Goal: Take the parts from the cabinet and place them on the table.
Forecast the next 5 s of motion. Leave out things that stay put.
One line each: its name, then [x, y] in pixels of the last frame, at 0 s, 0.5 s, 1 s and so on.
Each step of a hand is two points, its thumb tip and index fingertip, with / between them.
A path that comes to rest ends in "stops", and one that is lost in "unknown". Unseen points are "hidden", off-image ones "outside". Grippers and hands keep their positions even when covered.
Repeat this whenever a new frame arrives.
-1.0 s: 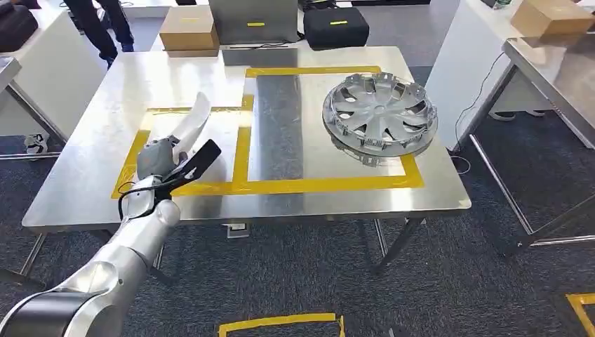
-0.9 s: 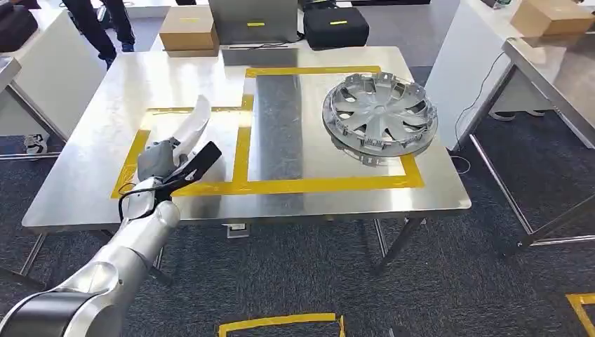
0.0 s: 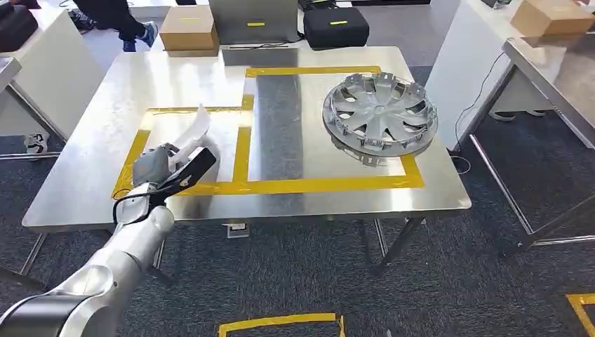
white curved plastic part: [186, 141] [186, 143] [186, 146] [186, 148] [186, 148] [187, 148] [188, 147] [174, 139] [185, 120] [184, 107] [205, 88]
left robot hand: [184, 160]/[177, 148] [189, 151]/[173, 129] [194, 142]/[169, 110] [184, 154]/[155, 113] [158, 217]/[139, 166] [154, 245]/[138, 189] [157, 243]/[144, 186] [154, 243]/[144, 186] [156, 243]/[146, 185] [156, 247]/[148, 188] [152, 255]/[146, 195]

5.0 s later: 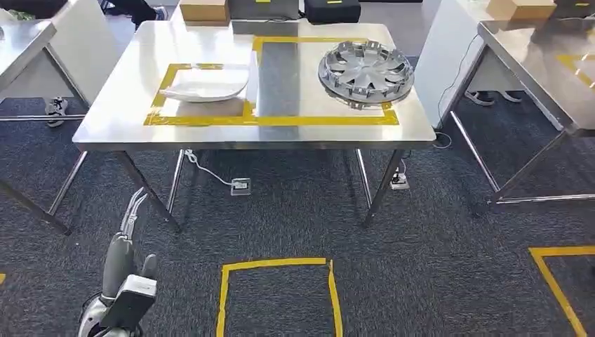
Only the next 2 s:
white curved plastic part: [205, 88] [205, 77] [223, 61] [226, 55] [229, 49]
left robot hand: [152, 255]/[146, 195] [156, 245]/[153, 184] [160, 237]/[156, 179] outside outside

